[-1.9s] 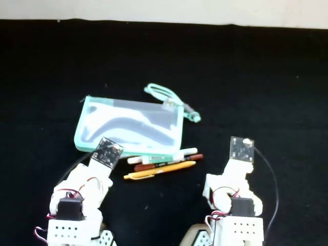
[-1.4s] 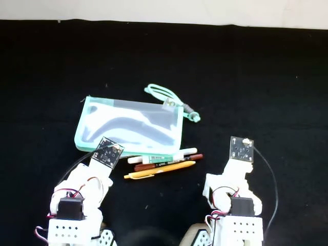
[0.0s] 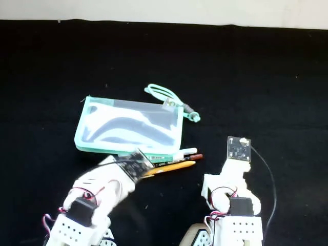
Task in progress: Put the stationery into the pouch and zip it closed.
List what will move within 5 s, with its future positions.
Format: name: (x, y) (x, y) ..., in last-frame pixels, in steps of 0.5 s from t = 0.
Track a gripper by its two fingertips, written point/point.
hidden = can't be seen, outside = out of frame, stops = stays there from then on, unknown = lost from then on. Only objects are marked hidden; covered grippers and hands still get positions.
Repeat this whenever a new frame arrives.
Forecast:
translucent mint zipper pouch: (130, 127) (130, 127) (130, 127) (130, 127) (130, 127) (130, 127) (130, 127) (130, 129) (130, 126) (133, 122) (138, 118)
left gripper: (111, 167)/(107, 165) (71, 125)/(67, 124) (48, 82)/(40, 80) (41, 58)/(29, 53) (74, 98)/(58, 88) (88, 96)/(61, 85) (92, 106)/(65, 95) (93, 108)/(66, 96) (93, 108)/(66, 96) (92, 108)/(62, 99) (88, 107)/(54, 104)
right gripper: (228, 172)/(232, 173) (215, 159)/(220, 158) (214, 120)/(221, 118) (211, 86)/(221, 83) (189, 92)/(199, 90) (160, 97)/(172, 93) (159, 100)/(171, 95) (163, 100)/(168, 98) (171, 80)/(175, 78) (172, 45)/(176, 43) (158, 20)/(164, 17)

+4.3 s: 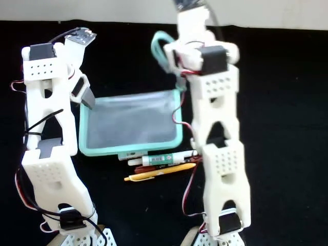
translucent mint zipper pouch: (131, 123) (136, 120) (141, 117) (152, 117) (126, 110) (117, 109) (107, 114) (80, 116) (61, 124) (101, 137) (113, 153)
left gripper: (93, 109)/(66, 96) (89, 108)/(57, 102) (85, 111)/(55, 111) (93, 134)/(86, 131) (124, 135)/(118, 130) (130, 135)/(125, 130) (95, 131)/(90, 128) (54, 127)/(48, 126) (47, 135)/(41, 135) (58, 142)/(53, 142) (65, 143)/(60, 143)
right gripper: (177, 54)/(181, 53) (164, 30)/(169, 28) (151, 9)/(158, 7) (143, 7)/(149, 5) (81, 6)/(87, 2) (58, 28)/(64, 23) (55, 31)/(60, 27) (53, 33)/(58, 29) (46, 27)/(52, 23) (9, 25)/(10, 13) (1, 7)/(5, 2)

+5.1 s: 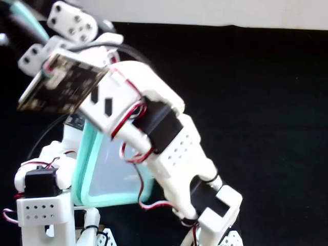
translucent mint zipper pouch: (114, 156) (105, 96) (66, 110) (72, 107) (67, 114) (63, 119) (62, 119) (63, 119) (63, 121) (61, 121) (54, 121)
left gripper: (67, 143)/(61, 142) (61, 141)/(56, 140) (59, 140)/(54, 139) (50, 138)/(43, 138) (29, 147)/(12, 142) (16, 138)/(1, 133) (13, 126)/(0, 121) (30, 109)/(2, 111) (36, 106)/(12, 110) (36, 104)/(12, 110) (33, 105)/(6, 113)
right gripper: (1, 3)/(6, 0) (38, 0)/(44, 0) (23, 0)/(29, 0) (13, 0)/(19, 0) (3, 12)/(5, 5) (0, 20)/(0, 12) (0, 19)/(0, 10) (0, 16)/(0, 8) (0, 22)/(0, 14) stops

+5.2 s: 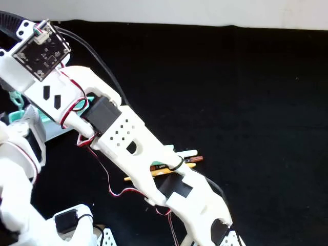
translucent mint zipper pouch: (50, 121) (50, 122) (52, 122) (51, 123) (45, 124) (37, 126) (23, 137) (22, 138) (22, 137) (22, 135) (26, 134)
left gripper: (32, 106)/(3, 114) (27, 112)/(3, 119) (22, 118)/(1, 125) (18, 122)/(1, 126) (12, 122)/(4, 122) (6, 123)/(2, 123) (3, 129)/(0, 129) (3, 130)/(0, 130) (3, 130)/(0, 130) (3, 130)/(0, 130) (6, 126)/(2, 127)
right gripper: (0, 24)/(0, 14) (0, 22)/(0, 13) (0, 21)/(0, 12) (0, 20)/(0, 11) (0, 20)/(1, 13) (16, 28)/(20, 24) (70, 65)/(75, 61) (93, 77)/(98, 74) (107, 75)/(112, 72) (122, 73)/(127, 70) (124, 78)/(133, 73)

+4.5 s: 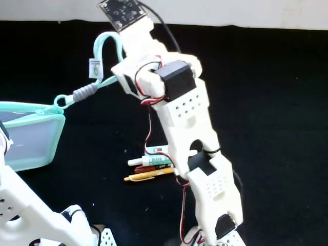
translucent mint zipper pouch: (22, 135) (26, 134) (38, 132) (76, 139) (104, 175) (104, 176) (104, 176) (104, 176) (98, 176) (92, 175) (88, 175)
left gripper: (3, 130)/(0, 130) (6, 126)/(2, 127) (13, 122)/(6, 122) (34, 112)/(20, 108) (67, 103)/(46, 100) (159, 147)/(132, 130) (170, 170)/(146, 153) (161, 162)/(137, 148) (154, 161)/(136, 149) (146, 159)/(134, 151) (142, 159)/(132, 153)
right gripper: (122, 73)/(127, 70) (124, 78)/(133, 73) (145, 77)/(156, 73) (221, 59)/(231, 62) (233, 61)/(244, 64) (268, 68)/(278, 72) (260, 78)/(272, 83) stops

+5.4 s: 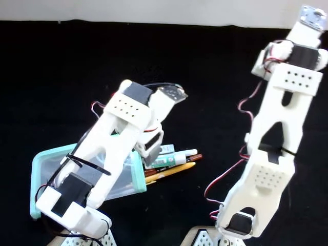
translucent mint zipper pouch: (88, 175) (88, 175) (88, 175) (88, 175) (82, 177) (80, 172) (72, 172) (63, 173) (55, 174) stops
left gripper: (148, 165)/(131, 153) (151, 171)/(136, 160) (144, 164)/(130, 154) (140, 167)/(127, 156) (137, 174)/(124, 163) (122, 159)/(112, 151) (112, 159)/(101, 151) (103, 163)/(91, 155) (94, 167)/(80, 159) (82, 167)/(63, 162) (69, 167)/(47, 165)
right gripper: (264, 79)/(276, 85) (277, 80)/(288, 86) (277, 80)/(288, 86) (273, 79)/(284, 84) (272, 78)/(283, 84) (272, 78)/(283, 84) (272, 78)/(283, 84) (272, 78)/(283, 84) (262, 84)/(272, 88) (210, 110)/(220, 109) (158, 137)/(168, 130)

